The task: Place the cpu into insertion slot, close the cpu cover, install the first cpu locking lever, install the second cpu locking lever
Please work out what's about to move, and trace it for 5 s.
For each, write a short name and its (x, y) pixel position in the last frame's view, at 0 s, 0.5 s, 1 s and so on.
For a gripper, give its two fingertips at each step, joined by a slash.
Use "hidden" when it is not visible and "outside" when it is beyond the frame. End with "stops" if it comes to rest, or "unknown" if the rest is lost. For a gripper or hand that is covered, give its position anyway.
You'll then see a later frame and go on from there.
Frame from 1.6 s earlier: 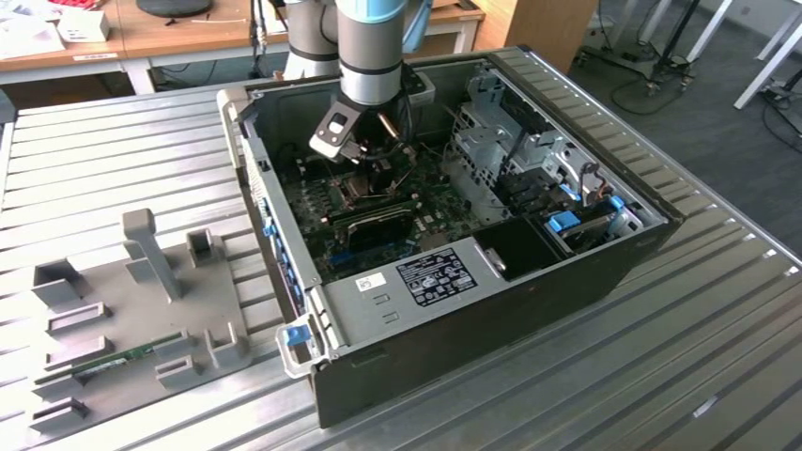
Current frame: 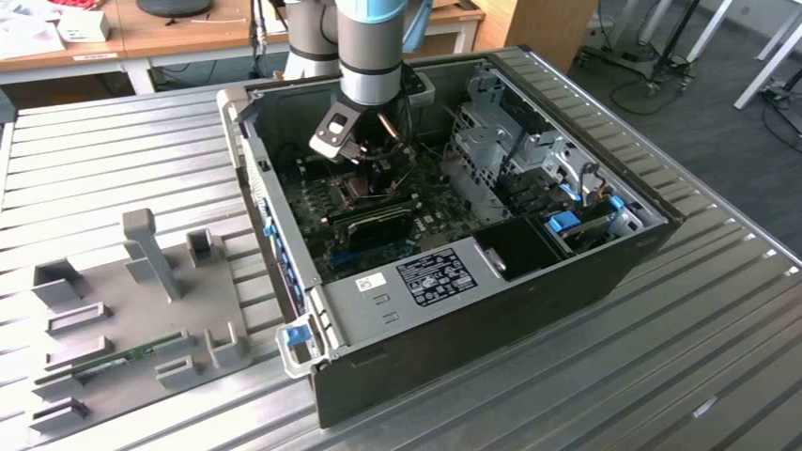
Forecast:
gripper: (376, 198)/(365, 180) (377, 199)/(365, 178) (377, 200)/(364, 176) (378, 198)/(364, 175) (378, 194)/(364, 171) (378, 190)/(364, 166) (378, 189)/(364, 166) (378, 189)/(364, 165) (378, 189)/(364, 166) (375, 185)/(367, 172) (373, 182)/(369, 176)

